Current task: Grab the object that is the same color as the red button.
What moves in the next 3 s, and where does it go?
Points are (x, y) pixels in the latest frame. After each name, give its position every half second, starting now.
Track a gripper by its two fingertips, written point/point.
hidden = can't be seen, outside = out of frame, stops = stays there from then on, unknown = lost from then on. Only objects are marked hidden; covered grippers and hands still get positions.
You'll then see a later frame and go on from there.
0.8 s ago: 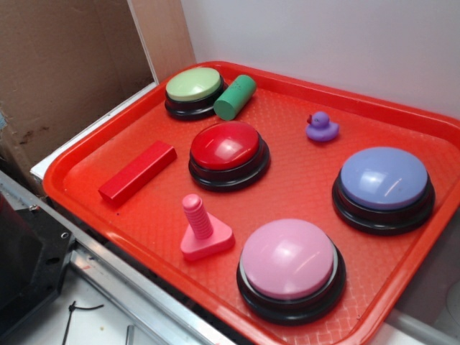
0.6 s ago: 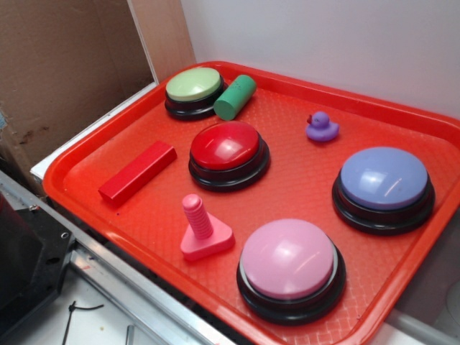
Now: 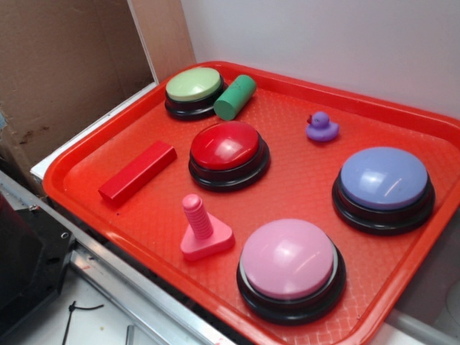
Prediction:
robot's right gripper: outside (65, 23)/(95, 38) (82, 116)/(109, 138) (107, 151)/(140, 170) (116, 167)/(147, 187) (119, 182)/(141, 198) (95, 137)/(115, 148)

